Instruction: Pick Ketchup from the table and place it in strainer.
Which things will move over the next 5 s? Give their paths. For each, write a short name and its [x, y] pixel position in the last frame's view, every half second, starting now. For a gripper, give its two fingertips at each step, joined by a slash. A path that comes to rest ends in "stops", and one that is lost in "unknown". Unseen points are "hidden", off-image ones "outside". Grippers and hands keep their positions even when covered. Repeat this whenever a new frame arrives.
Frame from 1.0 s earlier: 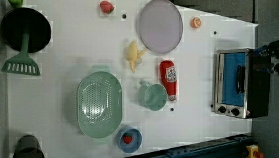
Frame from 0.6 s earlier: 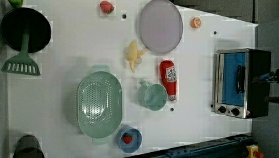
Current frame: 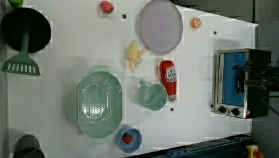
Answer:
red plush ketchup bottle: [169, 79] [169, 79] [169, 79] [169, 79] [168, 78] [185, 75] [202, 73] [193, 76] [146, 93] [113, 96] [101, 102]
black two-finger gripper: [232, 68]/[245, 82] [194, 77]/[207, 81] [176, 80]/[184, 82] [167, 84]/[174, 85] [166, 83]/[171, 83] [182, 81]/[189, 82] [198, 79]/[206, 82] [188, 83]/[197, 86] [140, 100]/[149, 104] [107, 102]/[115, 105] [97, 103]/[105, 104]

